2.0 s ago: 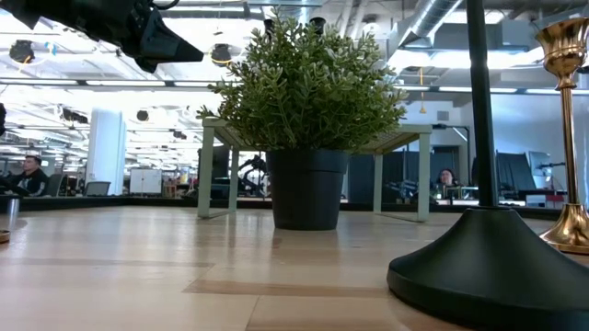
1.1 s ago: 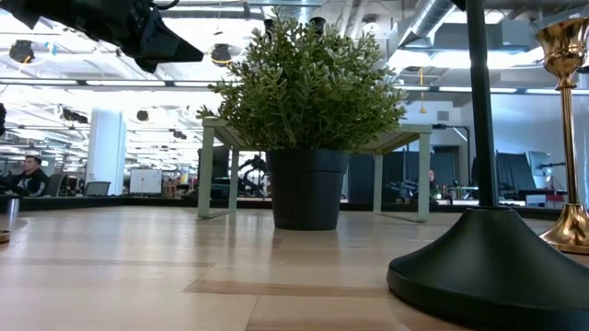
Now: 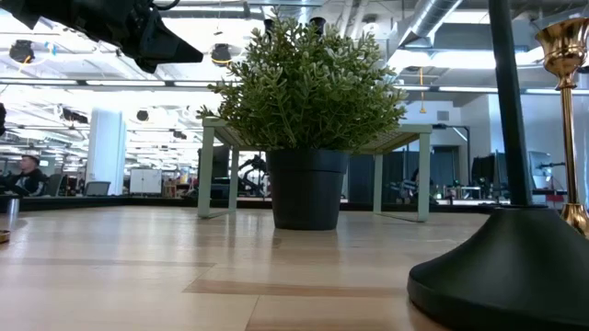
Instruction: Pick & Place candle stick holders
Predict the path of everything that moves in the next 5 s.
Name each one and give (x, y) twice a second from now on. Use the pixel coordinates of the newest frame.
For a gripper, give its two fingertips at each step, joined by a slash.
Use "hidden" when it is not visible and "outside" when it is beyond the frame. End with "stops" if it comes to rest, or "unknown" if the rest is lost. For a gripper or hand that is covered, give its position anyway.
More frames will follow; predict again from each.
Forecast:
black candlestick holder: (515, 161) (376, 134) (335, 131) (341, 132) (339, 132) (339, 132) (339, 132) (339, 132) (339, 132) (346, 122) (375, 64)
robot's right gripper: outside outside outside (411, 17)/(411, 17) (423, 68)/(423, 68) outside outside outside/(375, 13) outside/(319, 19) outside outside

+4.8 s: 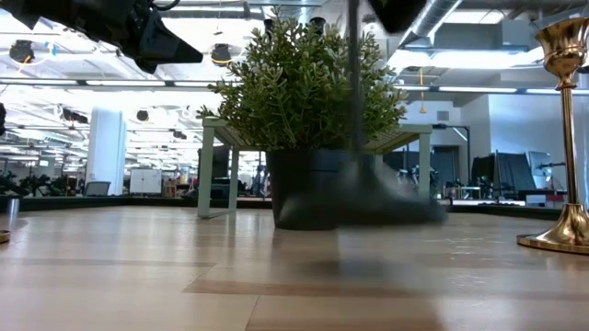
black candlestick holder: (357, 106) (401, 2) (358, 30) (355, 60) (354, 76) (351, 85) (351, 85) (352, 85) (354, 85) stops
robot's right gripper: outside outside outside (346, 3)/(346, 3) (350, 48)/(350, 48) (347, 61)/(347, 61) (347, 60)/(347, 60) (349, 62)/(349, 62) (348, 61)/(348, 63) (351, 64)/(351, 67) (353, 66)/(353, 69)

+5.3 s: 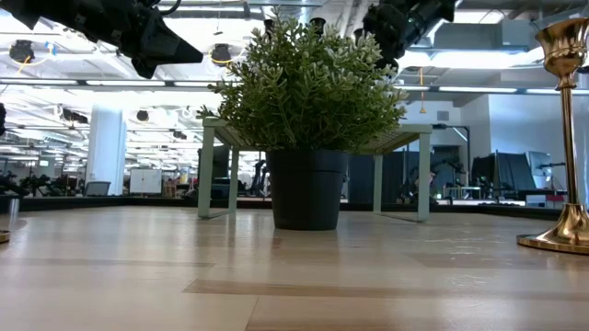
robot's left gripper: (201, 58)/(201, 58) (201, 58)/(201, 58) (201, 58)/(201, 58) (205, 75)/(205, 75) (206, 75)/(206, 75) (207, 74)/(207, 73) (213, 64)/(213, 63) (235, 67)/(236, 67) (237, 64)/(238, 64) stops
robot's right gripper: (356, 72)/(356, 76) (356, 66)/(356, 75) (382, 31)/(381, 41) (396, 59)/(395, 64) (386, 66)/(387, 69) (375, 89)/(375, 92) (364, 85)/(365, 87) (365, 84)/(366, 86) (364, 75)/(366, 77) (349, 87)/(351, 89) (341, 93)/(343, 95)

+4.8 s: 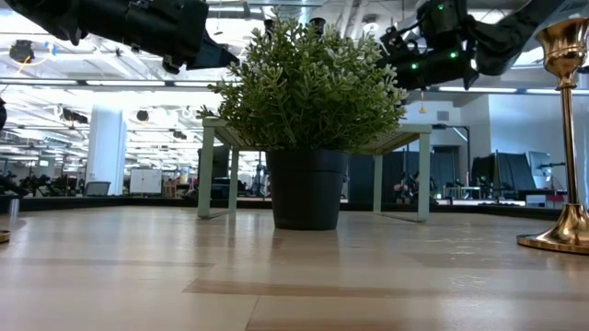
robot's right gripper: (341, 91)/(343, 93) (342, 101)/(345, 103) (358, 89)/(360, 91) (363, 97)/(365, 99) (356, 81)/(364, 87) (344, 91)/(350, 95) (344, 92)/(345, 92) (349, 92)/(350, 93) (352, 91)/(353, 91) (351, 85)/(351, 86) (351, 86)/(351, 86)

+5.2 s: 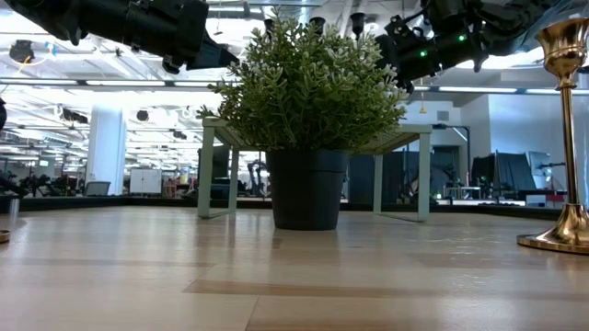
robot's left gripper: (238, 63)/(238, 63) (238, 63)/(238, 63) (238, 63)/(238, 63) (238, 63)/(238, 63) (239, 35)/(239, 35) outside outside stops
robot's right gripper: (350, 85)/(351, 86) (350, 86)/(351, 87) (368, 81)/(372, 84) (370, 58)/(371, 62) (381, 40)/(381, 40) outside outside outside outside outside outside/(572, 102)

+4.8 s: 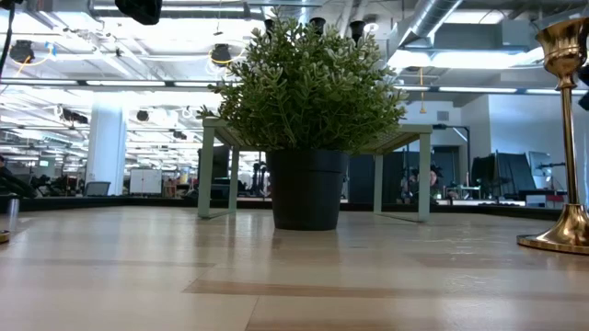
gold candlestick holder: (567, 136) (567, 136) (567, 136) (571, 131) (507, 72) (443, 13) (361, 6) (326, 26) (329, 44) (339, 59) (344, 68)
robot's left gripper: outside outside outside outside outside outside outside outside outside (224, 10)/(223, 9) (223, 10)/(223, 9)
robot's right gripper: outside outside/(557, 114) (569, 113)/(551, 125) (559, 111)/(556, 113) (545, 23)/(544, 24) outside outside outside (342, 44)/(342, 44) (348, 55)/(348, 55) (350, 69)/(350, 69)

